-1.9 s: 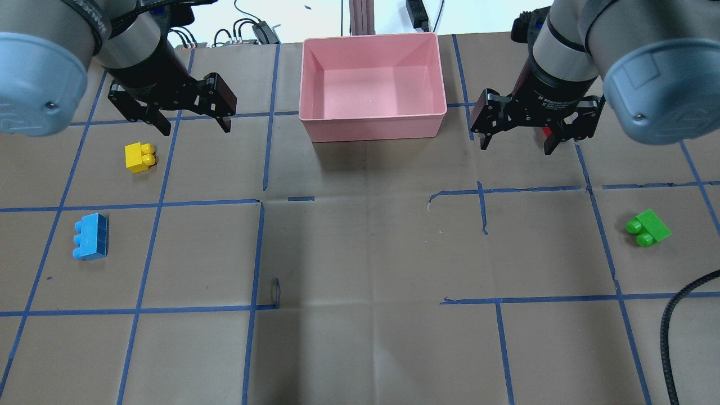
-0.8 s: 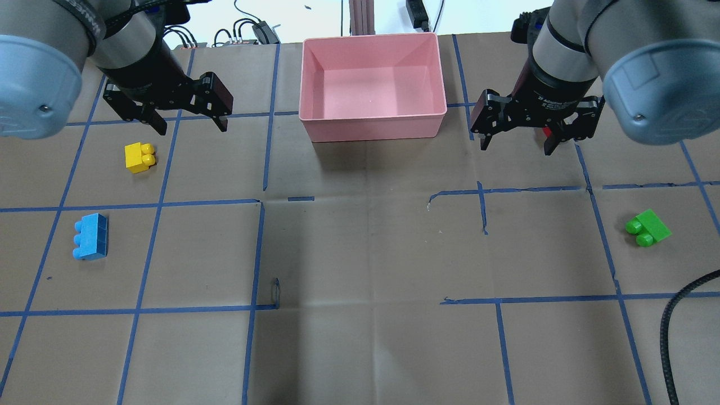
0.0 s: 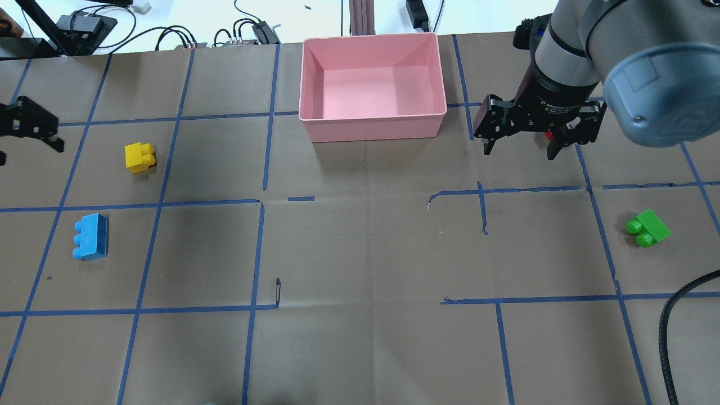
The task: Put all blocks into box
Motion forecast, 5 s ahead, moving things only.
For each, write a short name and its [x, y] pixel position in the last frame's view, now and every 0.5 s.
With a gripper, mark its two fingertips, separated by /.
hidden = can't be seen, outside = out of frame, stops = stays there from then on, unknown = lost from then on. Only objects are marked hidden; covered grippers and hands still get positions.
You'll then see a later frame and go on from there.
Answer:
blue block: [91, 237] [91, 237] [91, 237] [91, 237] [91, 237] [91, 237] [91, 238] [88, 227] [89, 180] [136, 116] [217, 68]
green block: [648, 227] [648, 227] [648, 227] [648, 227] [648, 227] [648, 227] [648, 227] [648, 227] [647, 228] [650, 222] [658, 202]
robot's left gripper: [10, 161]/[63, 149] outside/[25, 183] [11, 215]/[54, 204] [45, 222]/[83, 212] [67, 226]/[102, 216] [77, 234]/[111, 224] [82, 234]/[109, 227] [83, 230]/[106, 224] [79, 176]/[105, 174] [117, 97]/[143, 98] [215, 54]/[242, 53]
robot's right gripper: [490, 151]/[547, 155] [557, 141]/[611, 129] [635, 149]/[685, 134] [639, 189]/[683, 176] [634, 213]/[671, 200] [630, 223]/[666, 210] [627, 230]/[661, 217] [625, 236]/[659, 223] [628, 239]/[660, 226] [632, 237]/[654, 228] [647, 217]/[669, 207]

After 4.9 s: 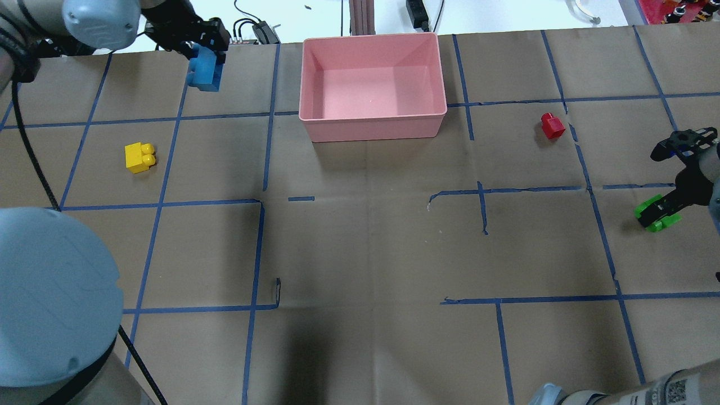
blue block: [205, 68] [271, 71] [337, 74] [338, 81] [334, 91] [331, 100] stops
green block: [657, 213] [660, 154] [664, 95] [611, 73] [539, 61] [467, 48] [402, 42] [386, 45] [372, 55] [356, 69] [353, 71]
robot's left gripper: [196, 60]/[223, 59] [288, 56]/[313, 53] [323, 70]/[348, 65] [318, 63]/[354, 55] [280, 34]/[321, 25] [198, 35]/[240, 30] [119, 64]/[159, 56] [111, 111]/[148, 101] [121, 141]/[157, 133] [118, 153]/[153, 144] [119, 156]/[154, 148]
robot's right gripper: [643, 223]/[665, 213] [661, 172]/[685, 160] [650, 110]/[674, 93] [616, 83]/[639, 65] [548, 68]/[571, 54] [450, 49]/[474, 44] [383, 43]/[406, 40] [367, 46]/[390, 43] [362, 40]/[397, 36] [381, 33]/[420, 27] [466, 39]/[505, 30]

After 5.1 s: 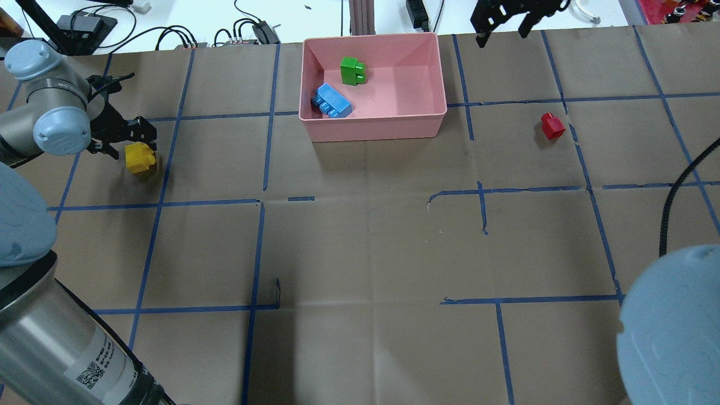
yellow block: [140, 158] [134, 150] [129, 143] [132, 124] [157, 77] [259, 58] [322, 61] [354, 77] [366, 85] stops
red block: [552, 126] [552, 126] [552, 126] [552, 126] [552, 126] [552, 126] [552, 126] [552, 126] [550, 115] [545, 95] [541, 75]
robot's left gripper: [119, 156]/[154, 148] [126, 160]/[155, 153] [126, 155]/[149, 150] [117, 131]/[141, 126] [147, 80]/[173, 76] [248, 59]/[274, 52] [318, 63]/[342, 55] [325, 70]/[353, 61] [311, 58]/[348, 46] [237, 45]/[284, 37] [184, 82]/[240, 77]
robot's right gripper: [480, 46]/[519, 38] [520, 92]/[564, 84] [546, 121]/[589, 114] [553, 130]/[592, 122] [538, 126]/[574, 117] [532, 122]/[566, 112] [534, 129]/[568, 119] [536, 136]/[570, 127] [539, 134]/[567, 126] [550, 131]/[563, 127] [556, 96]/[570, 92]

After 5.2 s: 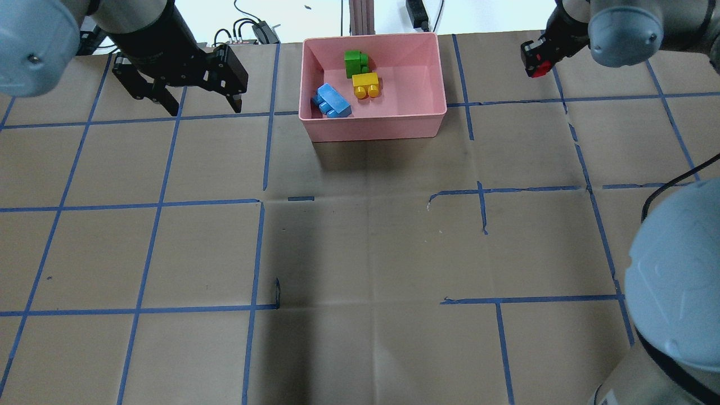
red block: [539, 65] [435, 51] [396, 51] [399, 48] [398, 85] stops
robot's left gripper: [180, 110]/[237, 107] [181, 126]/[236, 127] [167, 123]/[220, 121] stops
robot's right gripper: [528, 74]/[542, 70] [426, 57]/[441, 56] [380, 59]/[397, 60] [368, 35]/[406, 34] [370, 34]/[408, 33] [386, 27]/[426, 23] [418, 39]/[463, 35] [444, 75]/[501, 70] [466, 145]/[525, 137] [481, 146]/[540, 138] [479, 148]/[538, 139]

